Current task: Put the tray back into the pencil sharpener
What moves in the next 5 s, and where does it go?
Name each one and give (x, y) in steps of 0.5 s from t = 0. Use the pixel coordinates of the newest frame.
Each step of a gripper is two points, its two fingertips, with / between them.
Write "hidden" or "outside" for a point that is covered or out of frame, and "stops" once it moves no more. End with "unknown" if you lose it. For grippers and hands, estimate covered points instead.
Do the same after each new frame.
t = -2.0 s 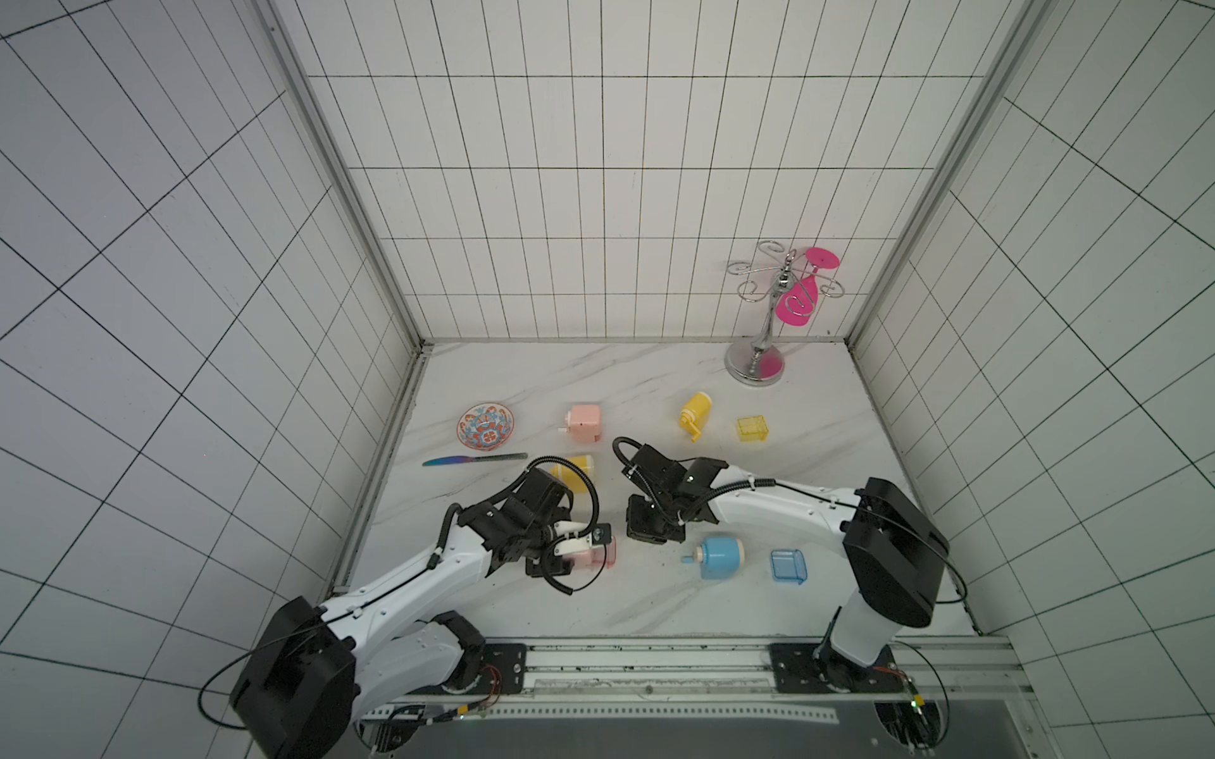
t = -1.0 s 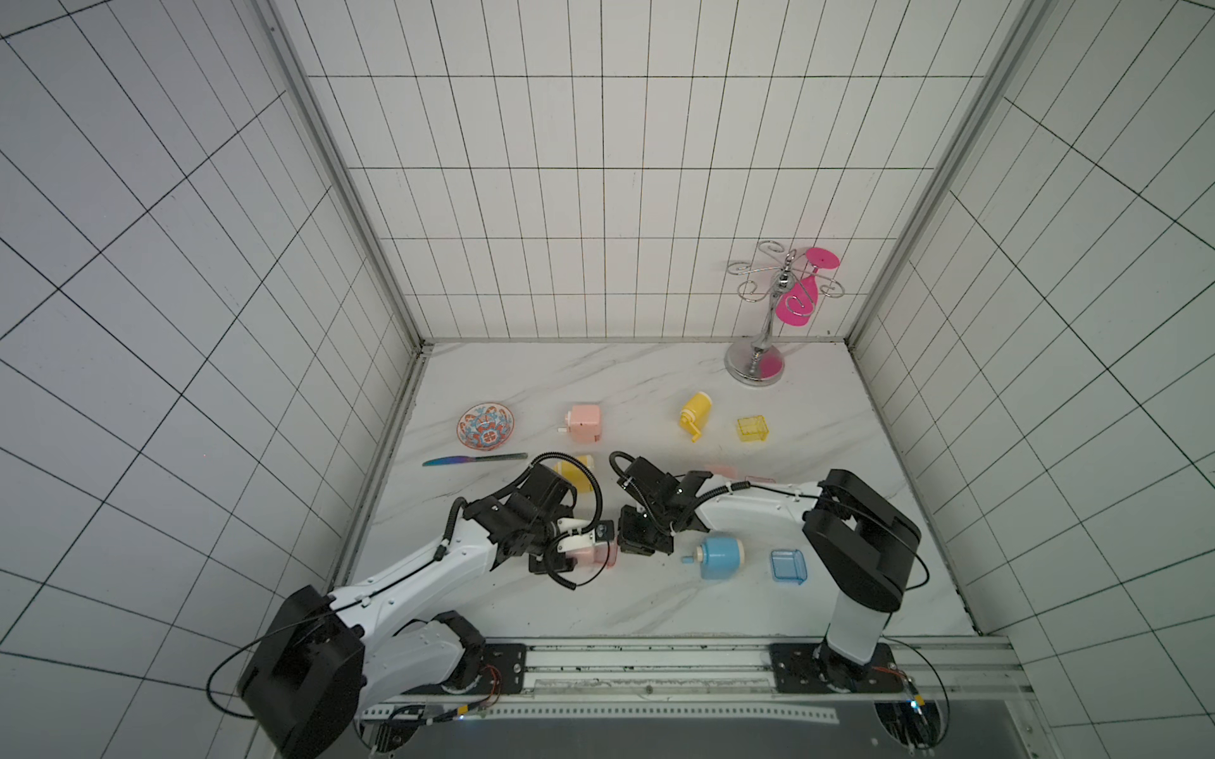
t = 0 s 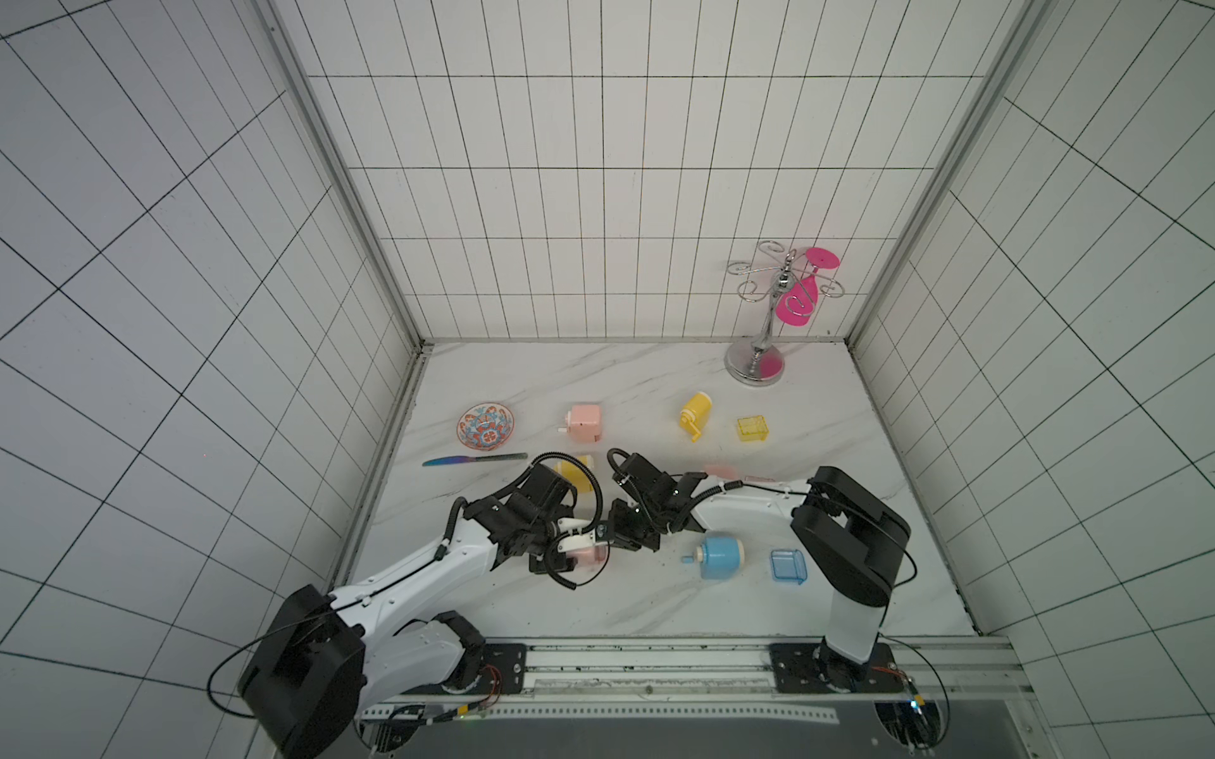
left gripper: (571, 567)/(571, 526) (571, 568)/(571, 525) (572, 570)/(571, 523) (573, 575)/(571, 517) (571, 573)/(568, 512) (562, 556)/(549, 499) (564, 511)/(547, 461) (621, 465)/(599, 430) (678, 420)/(651, 399) (703, 407)/(673, 390) (708, 415)/(676, 396)
right gripper: (607, 543)/(607, 533) (602, 541)/(602, 532) (603, 544)/(603, 534) (612, 538)/(612, 528) (617, 529)/(617, 520) (642, 510)/(642, 501) (721, 490)/(721, 480) (749, 469)/(745, 458) (777, 448)/(769, 436) (790, 440)/(780, 427) (793, 440)/(784, 427)

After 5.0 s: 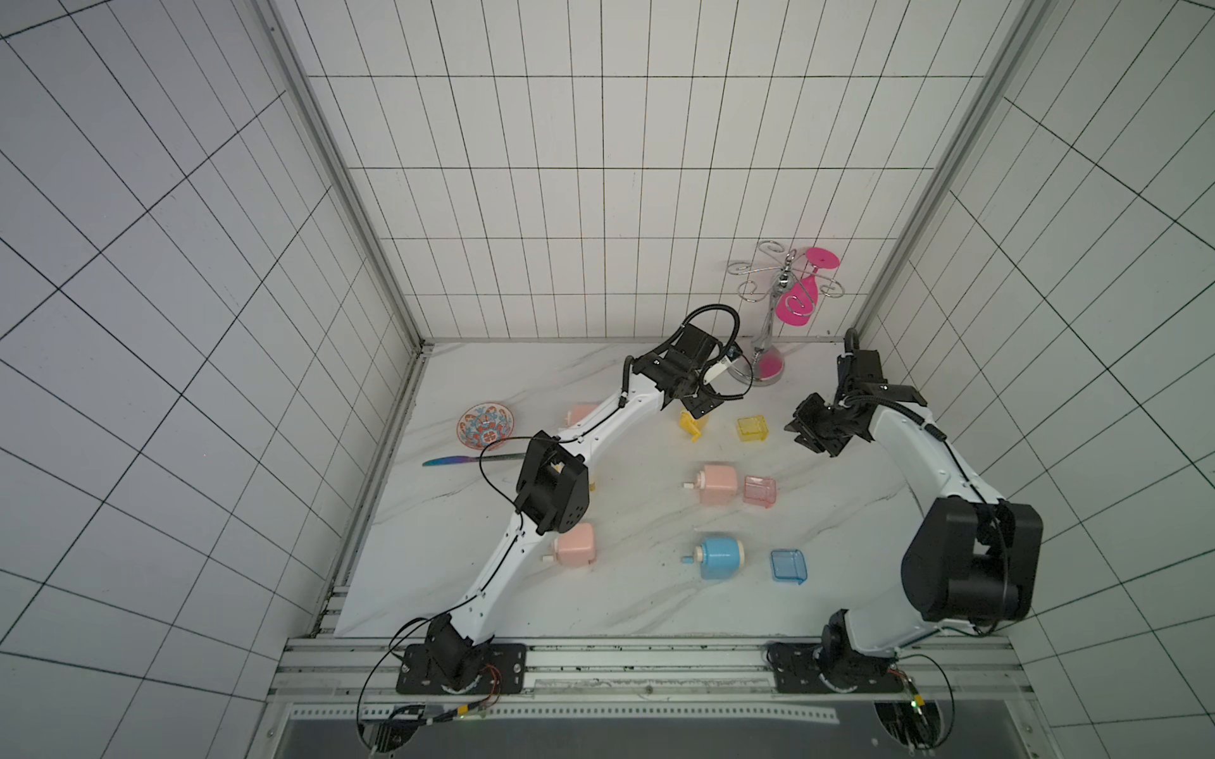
left gripper: (708, 416)/(676, 397) (708, 425)/(677, 403) (707, 427)/(681, 406) (705, 428)/(685, 406) (699, 432)/(690, 404) stops
right gripper: (794, 440)/(784, 427) (795, 445)/(786, 432) (797, 446)/(787, 433) (797, 446)/(788, 433) (798, 445)/(788, 432) (799, 444)/(790, 431) (792, 444)/(785, 431) (787, 437)/(779, 424) (782, 433)/(773, 421) (778, 428)/(768, 418) (773, 424)/(762, 416)

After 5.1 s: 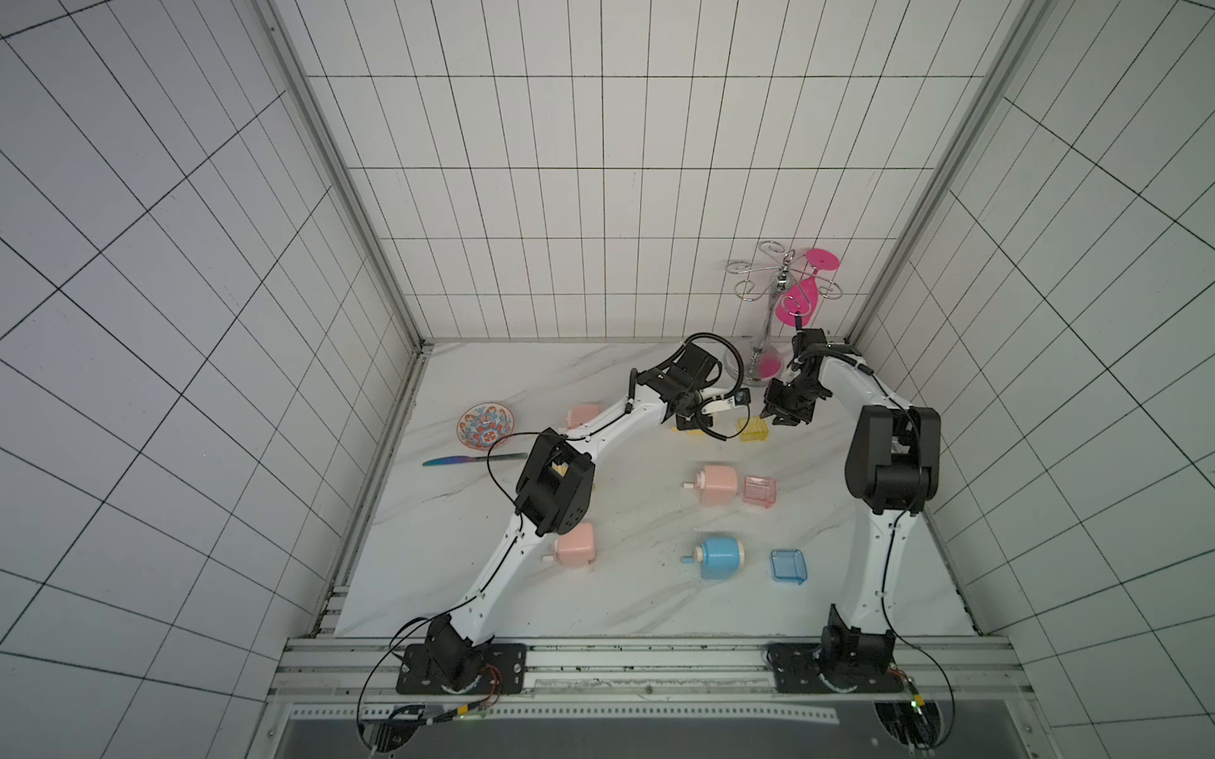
translucent yellow tray: (752, 429) (752, 429) (752, 429) (752, 429) (752, 429) (751, 429) (749, 428) (743, 427) (735, 425) stops
right gripper: (773, 423)/(761, 416) (775, 421)/(763, 414) (775, 425)/(763, 416) (787, 425)/(778, 414) (777, 430)/(768, 420) (771, 426)/(762, 415) (765, 429)/(756, 420) (757, 429)/(750, 420) (748, 423)/(740, 414) stops

